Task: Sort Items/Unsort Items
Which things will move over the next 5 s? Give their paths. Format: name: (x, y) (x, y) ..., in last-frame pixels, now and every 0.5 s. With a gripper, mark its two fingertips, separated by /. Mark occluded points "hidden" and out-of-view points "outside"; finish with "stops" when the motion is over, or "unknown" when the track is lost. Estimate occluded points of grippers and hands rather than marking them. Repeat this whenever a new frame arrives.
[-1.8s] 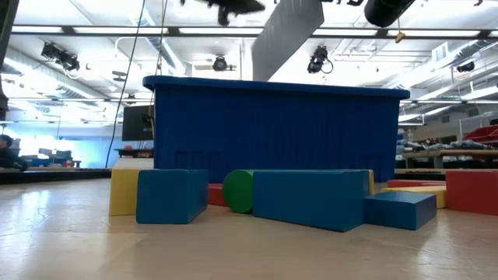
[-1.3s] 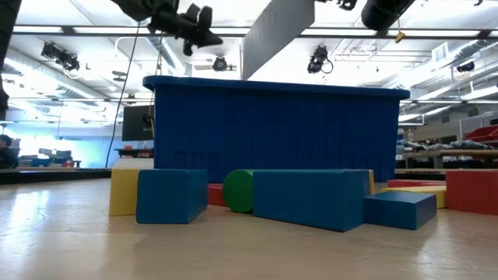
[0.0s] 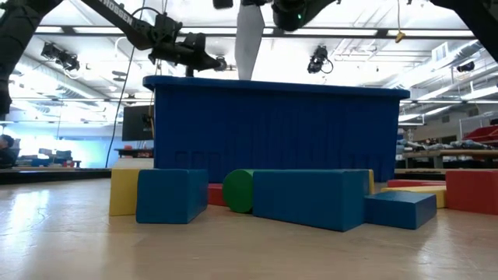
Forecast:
gray plastic divider sheet: (249, 66) (250, 61) (253, 69) (252, 72) (250, 72) (250, 74) (249, 77) (249, 78) (250, 78) stops
robot's left gripper: (221, 64)/(221, 64) (221, 64)/(221, 64) (218, 72)/(218, 72) (216, 77)/(216, 77) (217, 76)/(217, 76) (217, 75)/(217, 75) (218, 52)/(218, 51) (222, 22)/(221, 21) stops
robot's right gripper: outside outside (256, 1)/(256, 1) outside outside (256, 1)/(256, 1) (254, 7)/(254, 7) (254, 7)/(254, 7) (255, 12)/(256, 12) (251, 20)/(260, 20) (255, 23)/(256, 23)

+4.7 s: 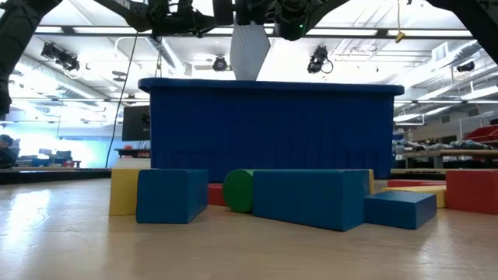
gray plastic divider sheet: (249, 79) (248, 84) (252, 93) (255, 94) (255, 92) (255, 91) (253, 90) (251, 89) (251, 90) (252, 93) (254, 95)
robot's right gripper: (250, 19)/(259, 19) (254, 32)/(254, 32) (259, 51)/(259, 51) (260, 45)/(260, 45) (261, 44)/(261, 44) (256, 43)/(256, 43) (253, 36)/(253, 36) (252, 29)/(252, 29) (250, 36)/(250, 36) (254, 51)/(254, 51) (252, 48)/(252, 48)

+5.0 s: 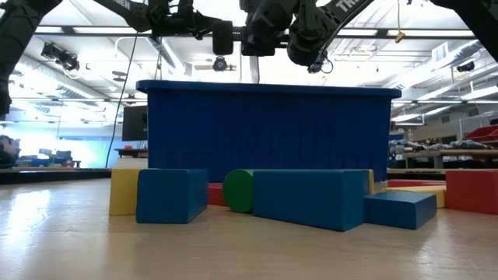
gray plastic divider sheet: (254, 95) (248, 92) (248, 93) (245, 93) (246, 93) (247, 82) (247, 83) (248, 87) (251, 91) (253, 95) (253, 96)
robot's left gripper: (222, 23)/(222, 20) (222, 23)/(222, 20) (222, 23)/(222, 20) (222, 25)/(222, 22) (224, 30)/(223, 27) (228, 47)/(230, 45) (232, 63)/(232, 63) (244, 72)/(244, 72) (247, 76)/(247, 76) stops
robot's right gripper: (252, 48)/(252, 48) (247, 31)/(247, 31) (250, 35)/(250, 35) (252, 37)/(252, 37) (255, 36)/(255, 36) (254, 17)/(254, 17) (254, 15)/(254, 15) (252, 28)/(252, 28) (254, 33)/(254, 33) (254, 49)/(255, 49) (248, 58)/(254, 58)

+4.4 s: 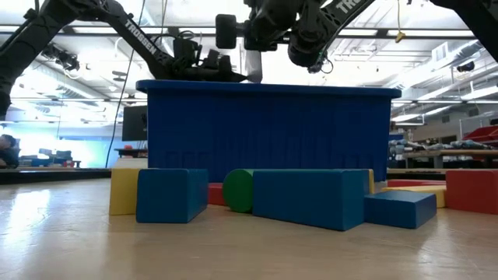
robot's left gripper: (247, 76)/(247, 76) (248, 75)/(248, 75) (248, 75)/(248, 75) (248, 75)/(248, 75) (247, 67)/(247, 67) (246, 37)/(246, 37) (238, 18)/(238, 18) (235, 17)/(235, 17) (234, 15)/(234, 15) outside (216, 8)/(216, 8)
robot's right gripper: (256, 44)/(256, 44) (249, 58)/(253, 58) (249, 53)/(258, 53) (251, 48)/(261, 48) (249, 29)/(267, 30) outside outside outside (299, 9)/(299, 9) outside outside

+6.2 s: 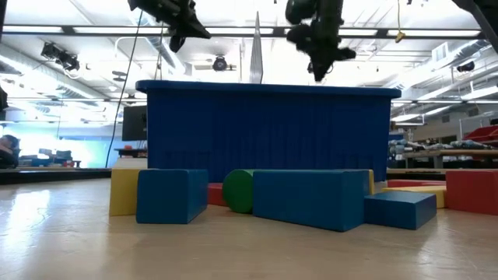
robot's left gripper: (210, 36)/(210, 36) (211, 37)/(211, 36) (210, 38)/(210, 38) (221, 43)/(221, 42) (244, 86)/(244, 86) (254, 90)/(254, 90) (249, 98)/(249, 98) (258, 100)/(258, 100) (260, 93)/(260, 93) (256, 95)/(256, 95) (245, 100)/(245, 100)
robot's right gripper: (319, 83)/(319, 83) (320, 83)/(320, 83) (293, 69)/(293, 69) (271, 35)/(272, 37) (260, 86)/(260, 86) (254, 91)/(254, 91) (257, 95)/(257, 95) (252, 93)/(252, 93) (250, 85)/(250, 85) (252, 71)/(254, 75) (273, 87)/(274, 87)

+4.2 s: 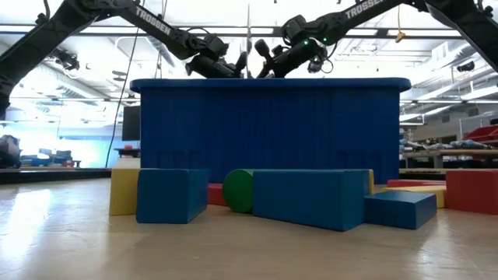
robot's left gripper: (258, 94)/(258, 94) (254, 93)/(254, 93) (245, 104)/(245, 104) (251, 114)/(251, 114) (257, 104)/(257, 104) (258, 96)/(258, 96) (259, 88)/(259, 88) (259, 87)/(259, 87) (258, 88)/(258, 88) stops
robot's right gripper: (250, 82)/(251, 83) (257, 62)/(260, 66) (269, 103)/(269, 103) (260, 117)/(260, 117) (254, 108)/(254, 108) (252, 100)/(252, 100) (252, 94)/(252, 94) stops

